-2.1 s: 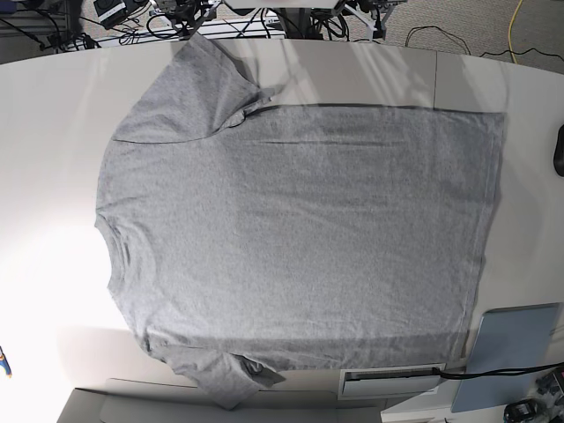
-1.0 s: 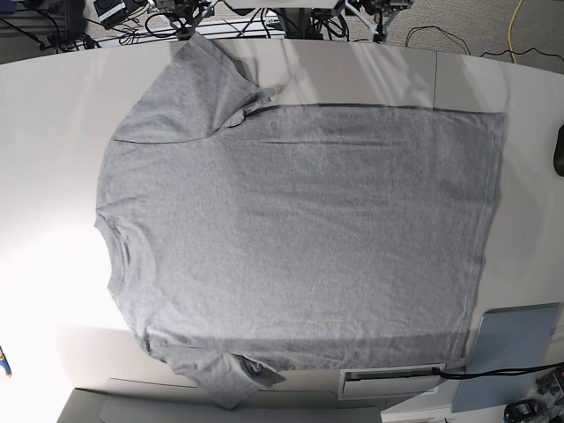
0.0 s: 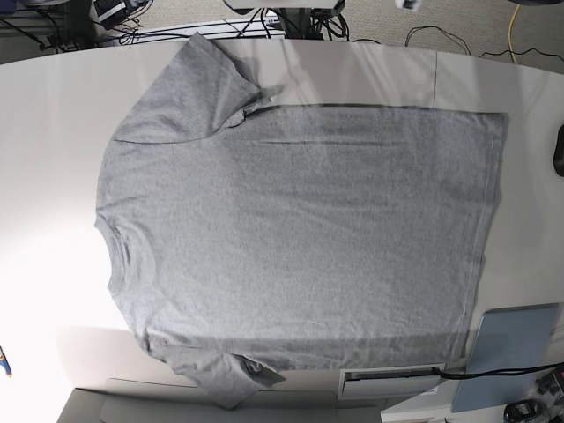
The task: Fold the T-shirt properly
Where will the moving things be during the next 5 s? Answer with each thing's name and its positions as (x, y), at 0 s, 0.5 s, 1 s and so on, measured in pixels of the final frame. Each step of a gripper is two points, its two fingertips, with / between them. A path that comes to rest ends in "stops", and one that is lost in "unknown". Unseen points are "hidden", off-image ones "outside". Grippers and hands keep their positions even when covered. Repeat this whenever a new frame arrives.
grey T-shirt: (286, 228) (286, 228) (286, 228) (286, 228) (286, 228) (286, 228) (286, 228) (286, 229) (284, 229) (283, 218) (284, 194)
robot's left gripper: outside (440, 48)/(421, 35) (484, 125)/(463, 104) (494, 132)/(478, 109) (485, 145)/(477, 128) (474, 130)/(473, 128) (473, 131)/(472, 129) (473, 131)/(472, 129) (471, 131)/(470, 129) (454, 109)/(453, 107) (478, 77)/(477, 75)
robot's right gripper: outside (131, 16)/(113, 29) (118, 55)/(100, 71) (113, 64)/(95, 80) (102, 59)/(88, 77) (103, 68)/(95, 89) (133, 77)/(130, 98) (153, 95)/(150, 115) (157, 112)/(156, 114) (146, 91)/(145, 93) (138, 48)/(138, 50)

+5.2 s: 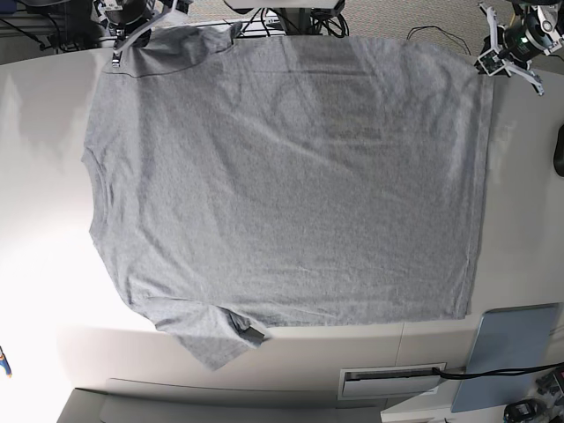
grey T-shirt: (285, 184) (283, 204) (282, 219) (282, 223) (283, 228) (283, 234) (283, 235) (283, 234) (283, 234) (283, 234) (282, 215)
robot's left gripper: (482, 75)/(481, 73) (501, 126)/(499, 124) (485, 144)/(484, 142) (494, 184)/(492, 182) (496, 192)/(494, 191) (500, 207)/(498, 206) (499, 218)/(497, 216) (505, 223)/(489, 215) (491, 210)/(490, 210) (467, 189)/(466, 189) (461, 154)/(461, 154)
robot's right gripper: (134, 42)/(133, 44) (126, 106)/(125, 107) (133, 148)/(132, 150) (123, 184)/(122, 185) (124, 204)/(123, 206) (122, 203)/(121, 205) (121, 205)/(120, 206) (130, 199)/(116, 217) (115, 203)/(115, 204) (122, 169)/(121, 170) (125, 143)/(125, 143)

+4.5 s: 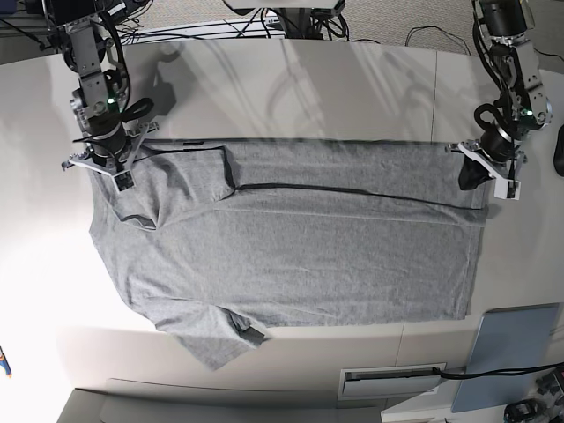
grey T-shirt: (283, 234) (282, 215) (278, 188) (273, 155) stops
robot's left gripper: (467, 189)/(466, 189) (461, 154)/(461, 154) (457, 100)/(456, 99) (455, 56)/(455, 56) (456, 95)/(453, 94) (495, 192)/(469, 190) (492, 224)/(469, 228) (498, 225)/(475, 229) (495, 232)/(471, 236) (474, 234)/(452, 234) (462, 234)/(460, 234)
robot's right gripper: (122, 169)/(121, 170) (125, 143)/(125, 143) (118, 94)/(117, 95) (92, 71)/(92, 71) (72, 128)/(72, 128) (87, 181)/(61, 191) (95, 178)/(69, 188) (102, 178)/(77, 187) (126, 182)/(101, 190) (126, 183)/(101, 192) (116, 205)/(91, 210)

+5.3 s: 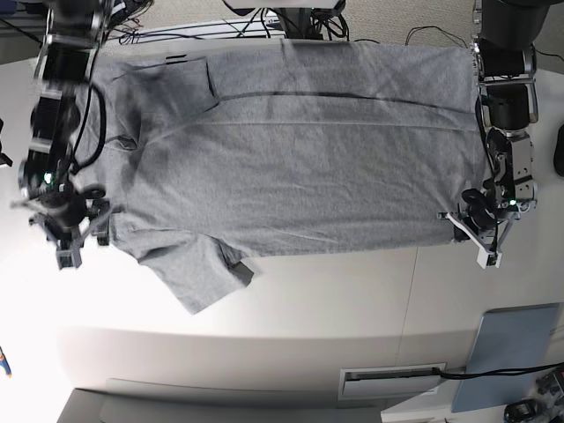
grey T-shirt: (274, 152) (274, 152) (273, 153) (272, 155) (271, 157) (264, 145) (260, 131) (257, 118) (254, 105) stops
robot's left gripper: (461, 234)/(460, 234) (459, 234)/(458, 234) (459, 234)/(457, 234) (453, 235)/(451, 235) (458, 247)/(457, 247) (476, 221)/(474, 221) (485, 174)/(483, 173) (476, 134)/(475, 134) (466, 131)/(464, 130) (480, 135)/(462, 132) (480, 135)/(462, 132)
robot's right gripper: (111, 235)/(89, 238) (129, 246)/(109, 250) (131, 237)/(112, 240) (116, 239)/(114, 239) (98, 248)/(97, 248) (68, 220)/(66, 220) (62, 165)/(60, 166) (61, 111)/(60, 112) (59, 110)/(57, 111) (70, 127)/(54, 132) (96, 180)/(80, 183)

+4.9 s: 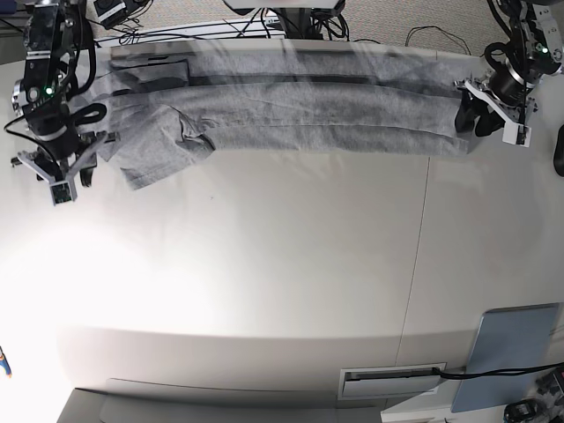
robot's left gripper: (480, 135)/(462, 132) (480, 135)/(462, 132) (480, 135)/(462, 132) (480, 135)/(462, 132) (479, 135)/(461, 131) (480, 134)/(462, 131) (479, 134)/(461, 131) (479, 134)/(461, 131) (483, 133)/(461, 129) (476, 114)/(456, 113) (465, 128)/(449, 127)
robot's right gripper: (93, 176)/(77, 180) (121, 174)/(107, 177) (135, 167)/(121, 171) (130, 172)/(129, 172) (147, 154)/(146, 155) (168, 91)/(167, 92) (189, 67)/(188, 69) (190, 59)/(180, 71) (181, 89)/(171, 100) stops

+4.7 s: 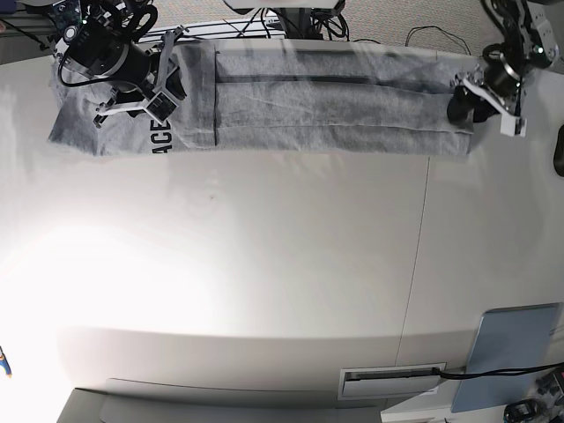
grey T-shirt: (258, 100) (266, 102) (273, 104) (275, 105) (253, 103) (228, 102) stops
robot's left gripper: (473, 122)/(454, 122) (458, 123)/(447, 121) (469, 121)/(466, 121) (468, 132)/(465, 131) (389, 115)/(386, 114) (296, 120)/(293, 119) (287, 120)/(284, 119) (295, 127)/(272, 116) (300, 128)/(276, 113) (296, 137)/(272, 119) (296, 137)/(272, 120)
robot's right gripper: (181, 89)/(171, 100) (181, 89)/(171, 100) (167, 101)/(156, 112) (140, 131)/(128, 141) (80, 142)/(67, 148) (74, 143)/(61, 149) (74, 143)/(61, 149) (74, 143)/(61, 149) (75, 137)/(63, 141) (71, 97)/(61, 99) (88, 93)/(67, 99)

